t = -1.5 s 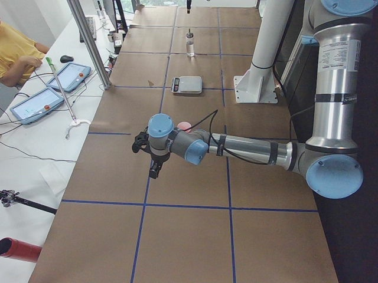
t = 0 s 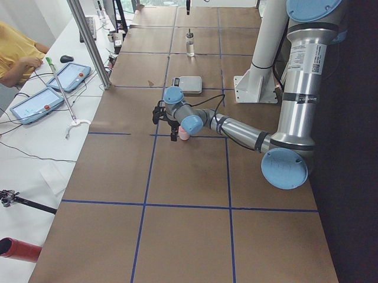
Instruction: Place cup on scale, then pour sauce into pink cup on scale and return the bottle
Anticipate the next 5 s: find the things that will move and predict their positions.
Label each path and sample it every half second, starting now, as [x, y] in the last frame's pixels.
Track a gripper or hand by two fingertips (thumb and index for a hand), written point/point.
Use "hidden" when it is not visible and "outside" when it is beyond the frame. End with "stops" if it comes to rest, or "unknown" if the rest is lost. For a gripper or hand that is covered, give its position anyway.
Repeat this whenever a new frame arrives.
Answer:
pink cup: [184, 131] [184, 131] [184, 131] [184, 125] [185, 101] [186, 78] stops
robot's left gripper: [175, 140]/[178, 125] [180, 141]/[182, 127] [184, 140]/[186, 129] [185, 134]/[185, 132] [179, 106]/[179, 106] [188, 81]/[188, 81] [192, 79]/[192, 79] [191, 77]/[191, 77] [190, 79]/[190, 78] [190, 78]/[190, 78] [190, 78]/[190, 70]
robot's right gripper: [189, 15]/[190, 12] [189, 15]/[189, 11] [189, 15]/[189, 11] [189, 15]/[189, 12] [188, 15]/[188, 12] [188, 17]/[187, 14] [188, 18]/[188, 15] [188, 18]/[188, 15] [188, 19]/[188, 15] [189, 21]/[188, 17] [191, 23]/[190, 19]

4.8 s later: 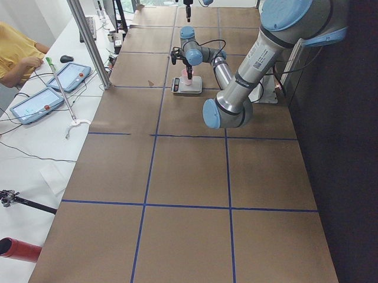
robot's left gripper: [190, 79]/[190, 72] [189, 78]/[189, 70] [183, 79]/[184, 71] [172, 90]/[174, 81] [161, 99]/[165, 91] [159, 102]/[163, 93] [159, 102]/[163, 93] [159, 100]/[163, 92] stops
robot's right gripper: [190, 22]/[189, 19] [195, 28]/[194, 23] [204, 34]/[202, 29] [206, 45]/[205, 39] [200, 46]/[201, 40] [195, 48]/[196, 41] [194, 47]/[194, 40] [193, 47]/[194, 40] [193, 48]/[193, 41] [193, 49]/[193, 43] [193, 51]/[192, 44]

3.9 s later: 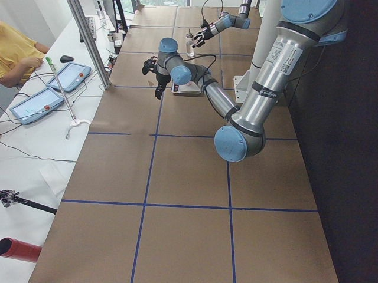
clear glass sauce bottle: [190, 45] [190, 45] [190, 45] [190, 45] [190, 44] [190, 44] [189, 43] [188, 43] [186, 45] [184, 47] [183, 50]
robot's left gripper: [159, 99]/[163, 90] [159, 99]/[163, 90] [159, 99]/[163, 90] [159, 99]/[163, 90] [159, 98]/[163, 89] [159, 98]/[164, 89] [159, 99]/[164, 90] [160, 98]/[164, 89] [160, 99]/[165, 90] [159, 104]/[164, 95] [154, 112]/[161, 103]
robot's right gripper: [193, 47]/[193, 40] [193, 48]/[193, 42] [193, 51]/[193, 44] [193, 51]/[192, 44] [190, 49]/[189, 42] [188, 49]/[187, 42] [187, 49]/[186, 44] [186, 48]/[184, 42] [185, 51]/[183, 44] [182, 54]/[181, 47] [181, 58]/[179, 49]

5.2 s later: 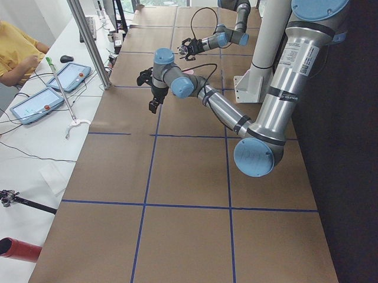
clear glass sauce bottle: [183, 52] [183, 54] [183, 57] [183, 59] [183, 56] [182, 53] [182, 49] [182, 48] [185, 49] [189, 50] [191, 49]
person's hand: [37, 57]/[38, 60] [39, 56]/[41, 60] [42, 56]/[44, 59] stops
robot's right gripper: [181, 58]/[179, 49] [182, 63]/[179, 55] [181, 63]/[178, 55] [181, 62]/[178, 54] [180, 59]/[177, 52] [179, 54]/[176, 48] [179, 51]/[176, 45] [180, 50]/[177, 44] [182, 51]/[179, 43] [187, 58]/[185, 49] [188, 57]/[186, 49]

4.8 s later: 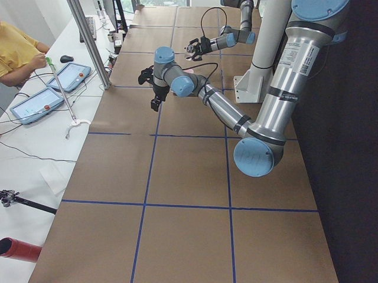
robot's right gripper: [187, 58]/[186, 49] [188, 54]/[187, 47] [187, 49]/[187, 43] [188, 49]/[188, 44] [186, 49]/[187, 44] [186, 50]/[187, 45] [186, 51]/[187, 46] [187, 53]/[188, 47] [186, 51]/[187, 45] [189, 51]/[190, 45] [196, 50]/[196, 44]

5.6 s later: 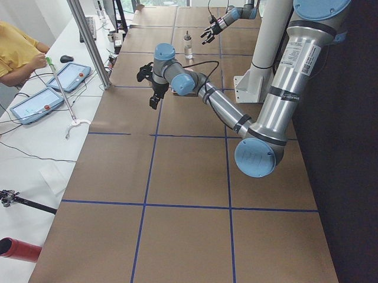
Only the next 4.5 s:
robot's left gripper: [155, 109]/[162, 99] [148, 117]/[156, 108] [141, 132]/[150, 121] [134, 157]/[144, 143] [149, 194]/[158, 176] [151, 201]/[160, 182] [152, 203]/[161, 184] [154, 209]/[161, 188] [151, 202]/[159, 181] [152, 206]/[159, 185]
robot's right gripper: [203, 44]/[202, 37] [199, 38]/[198, 31] [192, 28]/[190, 21] [185, 16]/[182, 10] [188, 10]/[186, 5] [189, 10]/[187, 5] [183, 10]/[182, 5] [183, 11]/[182, 6] [184, 14]/[183, 9] [184, 15]/[183, 10]

